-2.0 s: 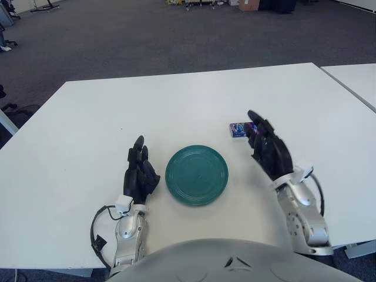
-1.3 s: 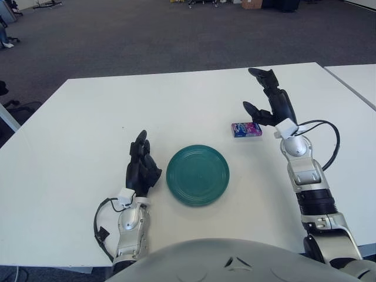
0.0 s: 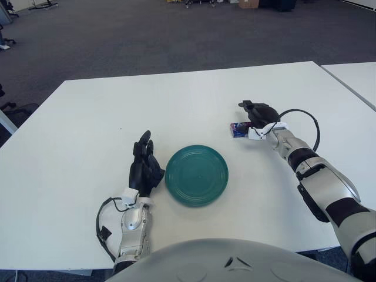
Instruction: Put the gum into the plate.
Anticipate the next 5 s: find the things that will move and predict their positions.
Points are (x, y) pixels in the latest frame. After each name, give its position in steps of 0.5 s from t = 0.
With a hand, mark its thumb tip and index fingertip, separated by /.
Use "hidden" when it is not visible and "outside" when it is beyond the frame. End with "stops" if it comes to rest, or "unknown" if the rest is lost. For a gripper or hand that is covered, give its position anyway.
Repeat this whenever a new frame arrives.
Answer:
blue and pink gum pack: (246, 129) (247, 130) (251, 132) (256, 134) (259, 134) (259, 132) (259, 132) (259, 132) (259, 132) (258, 133) (255, 131)
right robot hand: (237, 128)/(239, 105) (239, 129)/(240, 106) (244, 133)/(241, 108) (247, 137)/(242, 112) (249, 141)/(242, 115) (248, 141)/(243, 115) (249, 139)/(244, 116) (250, 140)/(248, 121) (249, 141)/(248, 123) (248, 143)/(247, 125) (244, 137)/(245, 122)

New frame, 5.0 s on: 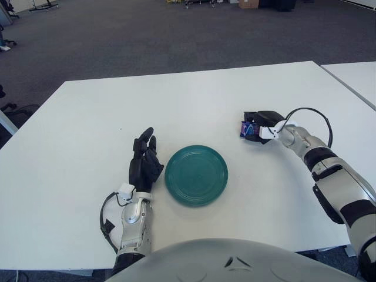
blue and pink gum pack: (255, 131) (250, 130) (249, 128) stops
right robot hand: (244, 137)/(245, 122) (233, 110)/(236, 99) (225, 114)/(226, 103) (216, 119)/(217, 107) (217, 116)/(218, 105) (223, 110)/(223, 97) (229, 112)/(226, 95) (235, 120)/(228, 97) (241, 124)/(230, 102) (243, 132)/(234, 110) (243, 137)/(236, 113)

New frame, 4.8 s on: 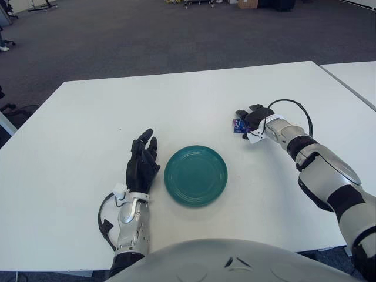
blue and pink gum pack: (247, 126) (248, 126) (248, 126) (248, 127) (247, 124) (239, 102) (217, 86) (207, 109) (203, 133) (204, 147) (203, 152)
right robot hand: (243, 137)/(236, 113) (244, 136)/(236, 113) (243, 136)/(239, 116) (243, 136)/(240, 117) (242, 133)/(239, 115) (231, 112)/(233, 93) (211, 99)/(210, 75) (205, 122)/(200, 99) (205, 146)/(195, 123) (206, 159)/(194, 138) (206, 163)/(191, 141)

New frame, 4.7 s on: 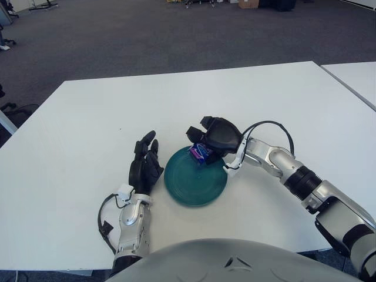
blue and pink gum pack: (204, 150) (202, 153) (201, 156) stops
left robot hand: (150, 152)/(154, 131) (149, 152)/(153, 131) (148, 153)/(151, 131) (147, 153)/(150, 130) (146, 152)/(148, 130) (145, 151)/(147, 130) (145, 151)/(147, 129) (145, 152)/(147, 130) (145, 154)/(146, 130) (144, 156)/(144, 133) (144, 158)/(142, 136)
right robot hand: (206, 162)/(193, 141) (206, 164)/(189, 140) (205, 166)/(184, 140) (203, 164)/(181, 135) (206, 144)/(193, 114) (221, 114)/(221, 92) (236, 109)/(240, 98) (240, 124)/(242, 111) (230, 136)/(232, 118) (227, 136)/(230, 118) (226, 133)/(231, 115)

